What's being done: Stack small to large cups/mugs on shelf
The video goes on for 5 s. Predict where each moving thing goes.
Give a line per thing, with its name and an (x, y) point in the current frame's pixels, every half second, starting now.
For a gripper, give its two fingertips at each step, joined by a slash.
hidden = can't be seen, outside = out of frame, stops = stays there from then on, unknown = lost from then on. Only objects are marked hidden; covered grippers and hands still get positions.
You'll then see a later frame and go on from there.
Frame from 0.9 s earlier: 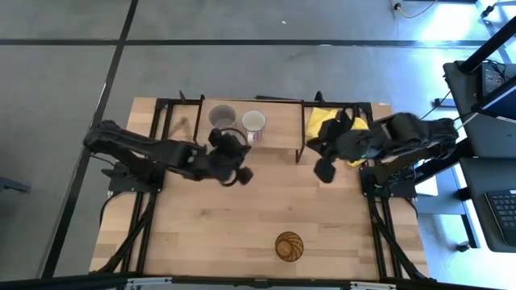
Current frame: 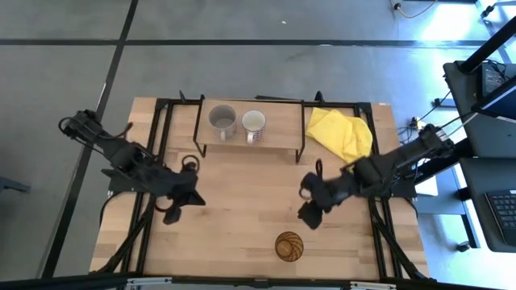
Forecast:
amber textured tumbler: (289, 246) hidden hidden hidden hidden (287, 137) (289, 128) (289, 124) (290, 126) (289, 125) (287, 124)
robot's left gripper: (206, 205)/(206, 205) (194, 190)/(194, 190) (192, 187)/(192, 187) (191, 187)/(191, 187) (192, 183)/(192, 183) stops
robot's right gripper: (299, 219)/(304, 213) (297, 239)/(303, 232) (294, 241)/(300, 234) (301, 235)/(301, 234) (290, 174)/(290, 174) (293, 129)/(293, 129) (299, 124)/(300, 123) (298, 120)/(299, 119) (297, 120)/(300, 118) (293, 111)/(296, 109) (293, 108)/(296, 107)

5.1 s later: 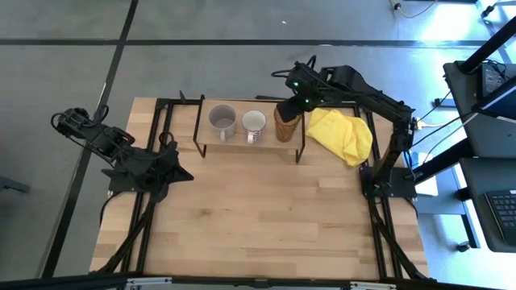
robot's left gripper: (193, 179)/(193, 179) (195, 179)/(195, 179) (199, 167)/(199, 167) (157, 153)/(157, 153) (132, 157)/(132, 157) (174, 170)/(174, 170) (195, 171)/(195, 171) (205, 169)/(205, 170) (207, 165)/(207, 166) stops
robot's right gripper: (290, 108)/(293, 107) (292, 102)/(298, 98) (281, 109)/(283, 104) (313, 155)/(310, 146) (341, 150)/(337, 142) (342, 166)/(338, 159) (339, 168)/(336, 161) (321, 171)/(319, 166) stops

